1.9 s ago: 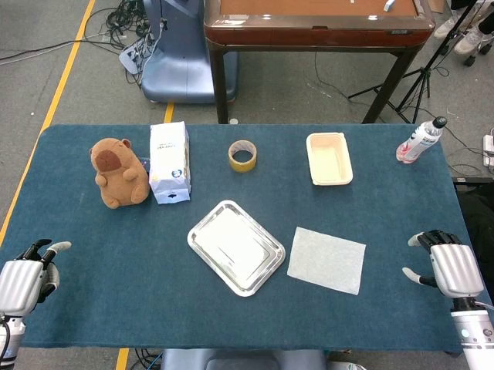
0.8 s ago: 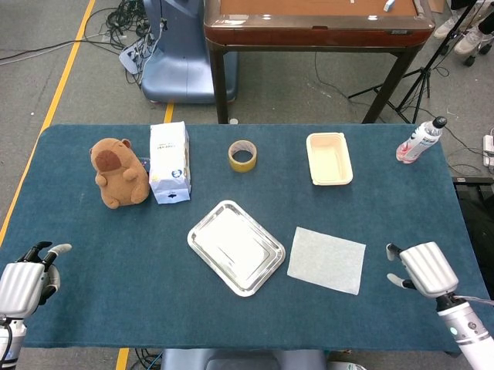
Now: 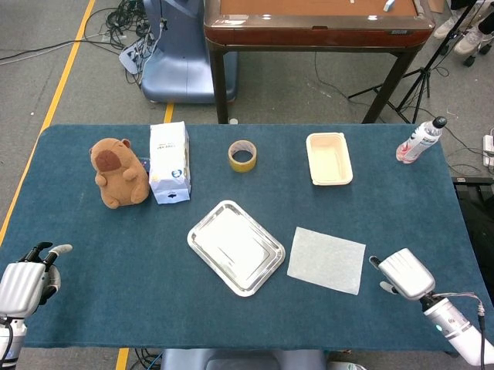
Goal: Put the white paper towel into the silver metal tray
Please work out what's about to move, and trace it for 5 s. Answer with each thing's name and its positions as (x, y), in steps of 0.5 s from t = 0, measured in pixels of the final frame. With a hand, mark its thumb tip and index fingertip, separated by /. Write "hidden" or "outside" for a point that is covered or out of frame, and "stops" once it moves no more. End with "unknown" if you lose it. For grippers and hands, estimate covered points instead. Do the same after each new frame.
right robot hand: (381, 284)/(377, 267) (374, 286)/(368, 271) (362, 288)/(356, 274) (360, 288)/(354, 276) (360, 289)/(354, 276) (357, 287)/(350, 276) (353, 286)/(348, 277) (350, 285)/(346, 277) (350, 284)/(346, 277) (349, 283)/(346, 277) (348, 280)/(346, 277)

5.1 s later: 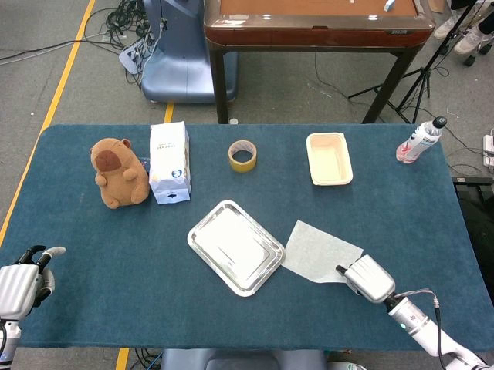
white paper towel: (321, 254) (322, 250) (324, 244) (322, 239) (301, 236) (276, 234) (254, 242) (246, 243) (242, 243) (237, 244) (235, 244)
right robot hand: (347, 280)/(346, 277) (347, 266)/(346, 262) (352, 251)/(351, 246) (354, 240)/(352, 234) (331, 237)/(329, 232) (301, 241)/(298, 236) (287, 246)/(283, 240) (283, 250)/(278, 244) (279, 250)/(275, 243) (269, 254)/(265, 247) (263, 254)/(257, 243)

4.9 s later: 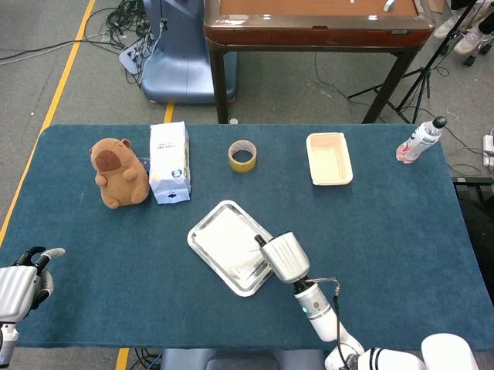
right robot hand: (263, 254)/(259, 245) (261, 256)/(249, 234) (259, 261)/(245, 230) (266, 260)/(254, 240) (273, 269)/(263, 256) (274, 276)/(264, 265) (273, 279)/(262, 268) (270, 278)/(260, 267) (268, 278)/(257, 265) (273, 272)/(262, 258) (302, 263)/(294, 247)

